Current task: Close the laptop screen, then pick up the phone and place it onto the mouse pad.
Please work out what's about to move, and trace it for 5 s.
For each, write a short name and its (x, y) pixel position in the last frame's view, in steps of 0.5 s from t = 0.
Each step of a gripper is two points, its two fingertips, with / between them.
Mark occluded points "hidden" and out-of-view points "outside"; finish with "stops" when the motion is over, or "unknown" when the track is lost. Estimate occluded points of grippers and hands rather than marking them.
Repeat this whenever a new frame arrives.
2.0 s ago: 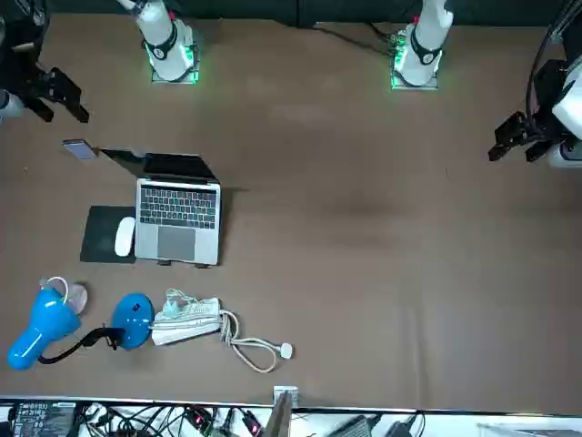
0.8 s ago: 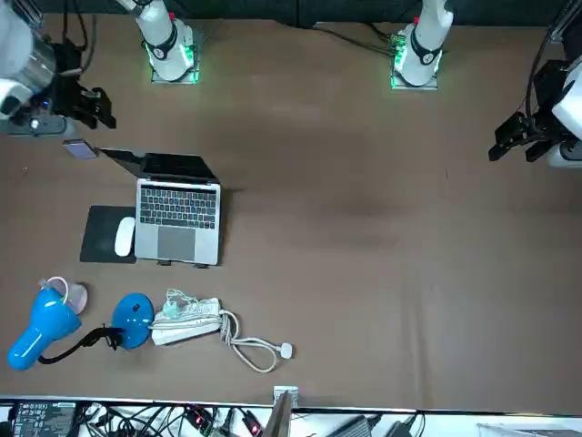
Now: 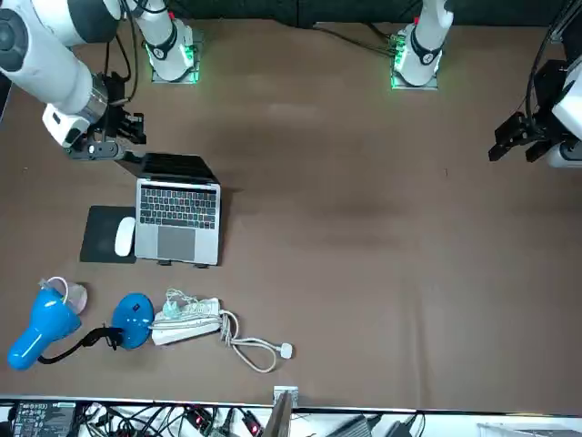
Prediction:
silver laptop: (176, 208) (176, 208) (176, 218) stops
left gripper: (144, 142)/(138, 143) (149, 150)/(145, 151) (151, 168)/(146, 169) (158, 190)/(154, 191) (169, 206)/(166, 209) (178, 219)/(176, 223) (174, 217)/(171, 221) (143, 202)/(139, 206) (118, 188)/(111, 192) (103, 175)/(90, 182) (89, 160)/(69, 175)

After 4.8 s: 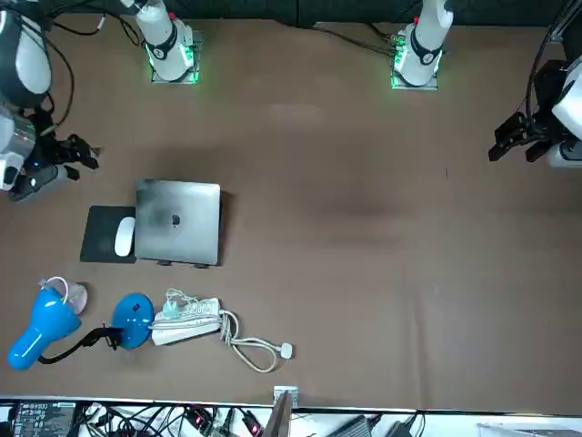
small lavender phone: hidden (80, 149) (80, 149) (80, 149) (80, 149) (80, 149) (80, 149) (80, 149) (81, 150) (79, 153) (72, 166)
left gripper: (97, 167)/(78, 178) (74, 146)/(52, 170) (67, 130)/(53, 161) (65, 126)/(54, 157) (69, 127)/(60, 155) (73, 127)/(65, 154) (76, 131)/(69, 156) (79, 137)/(73, 157) (81, 142)/(77, 156) (79, 145)/(74, 155) (72, 156)/(67, 167)

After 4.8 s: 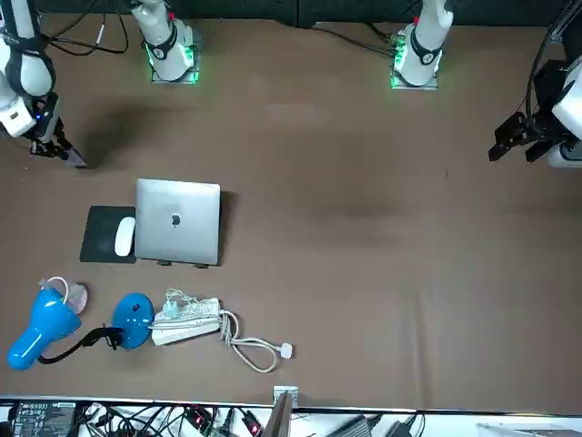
small lavender phone: (72, 157) (72, 183) (74, 206) (80, 218) (87, 230) (92, 240) stops
left gripper: (72, 147)/(67, 158) (72, 173)/(67, 184) (74, 196)/(68, 208) (80, 208)/(75, 220) (87, 220)/(81, 231) (92, 231)/(86, 242) stops

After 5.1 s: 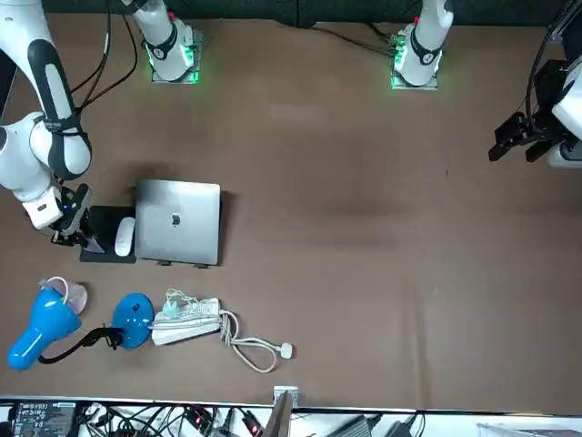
small lavender phone: (92, 243) (92, 242) (95, 237) (97, 231) stops
left gripper: (93, 235)/(86, 246) (94, 231)/(86, 247) (85, 223)/(75, 246) (77, 215)/(63, 245) (65, 207)/(45, 240) (54, 202)/(28, 232) (53, 198)/(22, 220) (64, 189)/(29, 202) (70, 174)/(34, 181) (72, 150)/(35, 156) (75, 132)/(38, 135)

